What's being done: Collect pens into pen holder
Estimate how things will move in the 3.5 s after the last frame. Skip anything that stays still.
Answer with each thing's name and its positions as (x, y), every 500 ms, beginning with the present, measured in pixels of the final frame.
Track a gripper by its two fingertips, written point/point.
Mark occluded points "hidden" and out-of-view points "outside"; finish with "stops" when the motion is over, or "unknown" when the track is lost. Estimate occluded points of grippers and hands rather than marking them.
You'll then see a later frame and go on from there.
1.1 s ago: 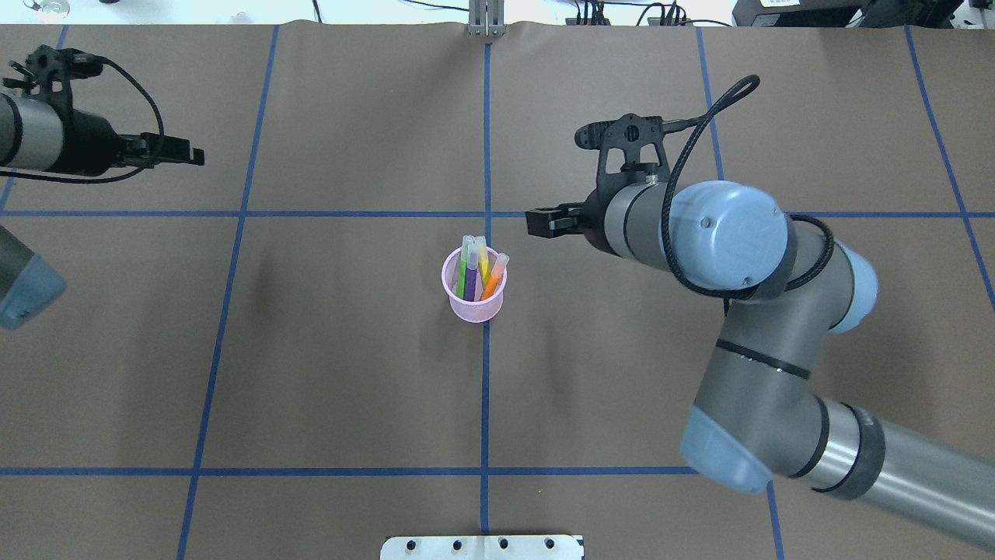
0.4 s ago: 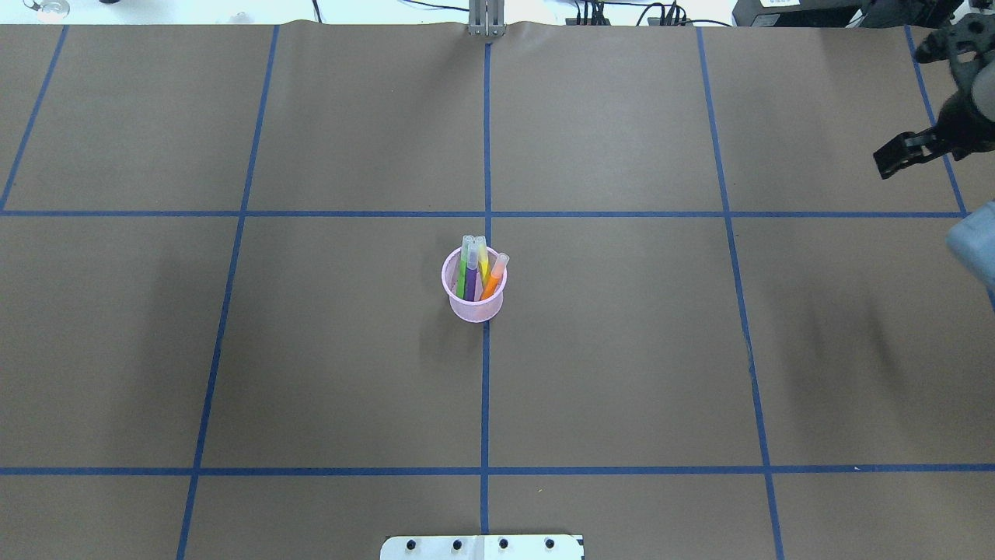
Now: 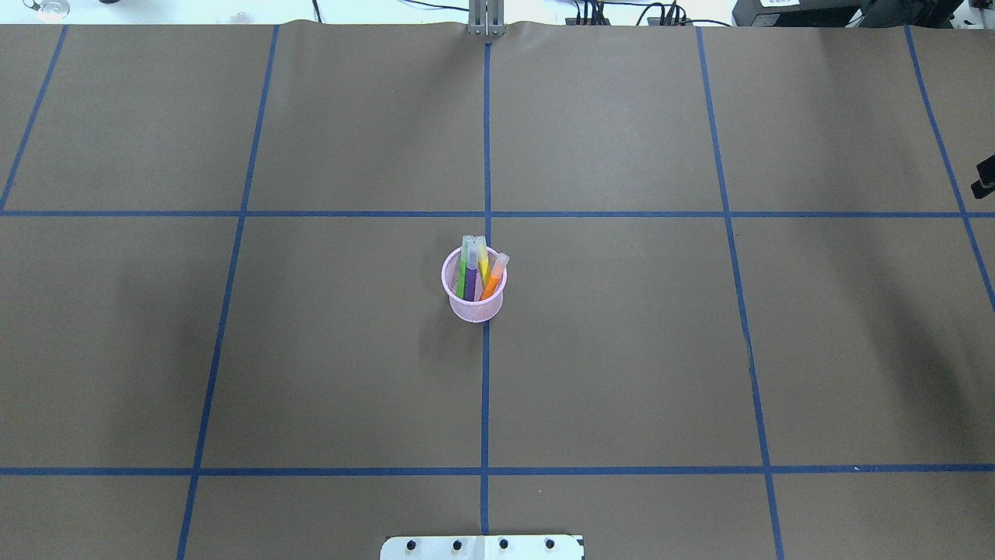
robot's right gripper: (976, 196)/outside outside outside outside outside outside outside outside

